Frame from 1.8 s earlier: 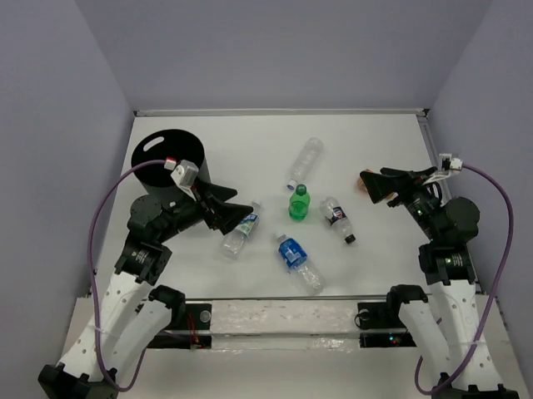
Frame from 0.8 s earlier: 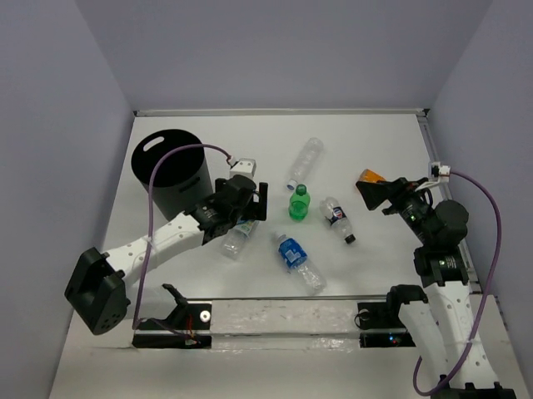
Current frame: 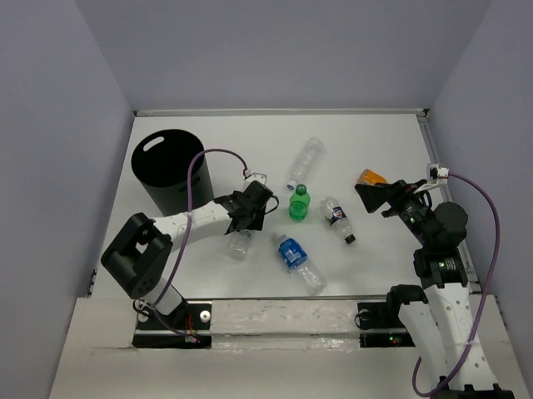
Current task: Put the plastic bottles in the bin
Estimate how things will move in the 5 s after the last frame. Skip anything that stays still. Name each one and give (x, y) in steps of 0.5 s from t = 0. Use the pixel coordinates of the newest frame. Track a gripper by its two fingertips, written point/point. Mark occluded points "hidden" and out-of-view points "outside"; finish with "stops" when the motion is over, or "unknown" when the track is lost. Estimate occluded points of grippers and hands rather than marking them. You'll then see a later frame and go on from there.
clear bottle with pale blue-green label: (244, 230) (225, 152) (188, 136) (158, 131) hidden hidden hidden hidden hidden hidden hidden
clear bottle with blue label: (299, 262) (299, 262) (299, 262) (299, 262) (299, 262) (299, 262) (299, 262) (300, 267) (266, 237) (217, 142) (194, 145)
robot's left gripper: (241, 219)/(255, 222) (226, 148)/(245, 148) (144, 105)/(163, 96) (142, 132)/(172, 120) (139, 127)/(170, 115) (153, 178)/(184, 177) (158, 191)/(189, 194) (155, 195)/(186, 199) (153, 193)/(184, 197) (149, 195)/(178, 194) (151, 200)/(178, 194)
robot's right gripper: (356, 184)/(374, 183) (355, 185)/(372, 184) (344, 194)/(359, 188) (331, 203)/(345, 194) (308, 222)/(322, 208) (277, 262)/(299, 245) (273, 248)/(292, 234) (276, 249)/(288, 240) (236, 214)/(249, 204) (198, 102)/(214, 95) (156, 106)/(169, 96)

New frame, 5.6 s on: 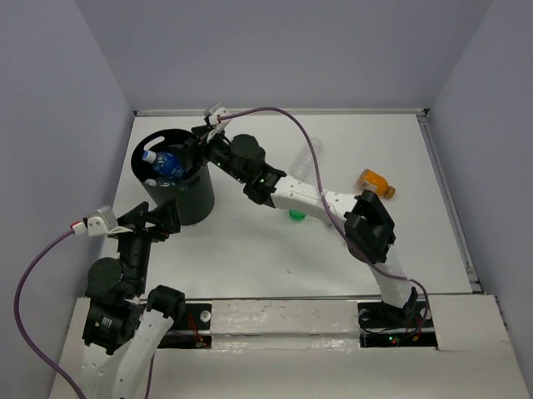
green bottle: (299, 204) (299, 204) (299, 204) (276, 177) (247, 143) (192, 147) hidden hidden hidden hidden hidden
robot's left gripper: (146, 201)/(173, 194) (147, 201)/(174, 194) (147, 201)/(174, 194) (149, 201)/(175, 195) (145, 202)/(172, 194) (141, 204)/(167, 195) (141, 204)/(167, 195) (155, 197)/(182, 192) (231, 196)/(253, 201) (273, 215)/(296, 217) (300, 212)/(324, 212)
robot's right gripper: (168, 146)/(190, 129) (258, 163)/(288, 152) (290, 180)/(317, 175) (295, 187)/(305, 186) (246, 123)/(257, 119) (178, 125)/(186, 118) (162, 147)/(183, 127) (261, 137)/(277, 131) (347, 176)/(375, 175) (361, 185)/(387, 178) (363, 176)/(382, 173)

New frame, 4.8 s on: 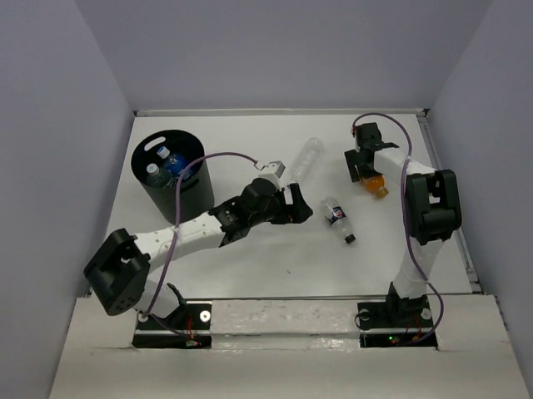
small Pepsi bottle with black cap: (338, 219) (338, 219) (338, 219) (336, 222) (326, 216) (316, 207) hidden hidden hidden hidden hidden
orange bottle: (372, 181) (371, 181) (371, 172) (373, 168) (376, 165) (349, 172) (288, 188) (243, 178) (198, 150) (164, 150) (169, 166)
robot's left gripper: (288, 211)/(311, 211) (309, 208)/(333, 208) (315, 205)/(339, 204) (323, 205)/(338, 204) (316, 206)/(334, 207) (228, 138)/(250, 134) (121, 140)/(143, 128) (133, 143)/(164, 131) (118, 139)/(151, 121) (118, 156)/(151, 146) (172, 129)/(202, 128)
robot's right gripper: (362, 178)/(383, 173) (363, 174)/(382, 176) (365, 161)/(385, 166) (368, 157)/(387, 161) (369, 155)/(388, 159) (352, 157)/(370, 158) (280, 185)/(296, 177) (234, 178)/(250, 167) (187, 147)/(203, 136) (157, 151)/(177, 136) (201, 143)/(225, 129)

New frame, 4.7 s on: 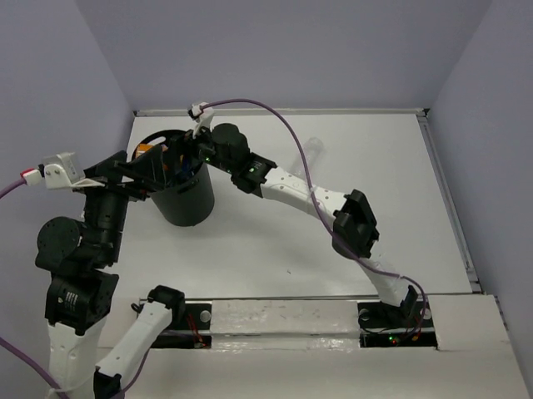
orange bottle: (155, 155) (176, 171) (176, 171) (176, 171) (176, 171) (176, 171) (176, 171) (176, 171) (176, 171) hidden hidden
clear unlabelled bottle: (305, 163) (305, 163) (305, 163) (304, 163) (302, 162) (262, 118) (202, 108) (179, 138) stops
robot's left gripper: (127, 149)/(160, 143) (213, 127)/(242, 126) (290, 125)/(315, 130) (300, 137)/(322, 143) (307, 147)/(319, 147) (305, 105)/(320, 106) (141, 78)/(159, 68) (142, 97)/(159, 87) (157, 121)/(176, 112) (156, 141)/(181, 127) (143, 155)/(169, 135)
robot's right gripper: (157, 155)/(179, 139) (264, 141)/(281, 135) (321, 198)/(342, 198) (319, 215)/(338, 213) (312, 222)/(326, 218) (313, 221)/(327, 215) (311, 225)/(325, 218) (307, 229)/(319, 221) (300, 231)/(310, 222) stops

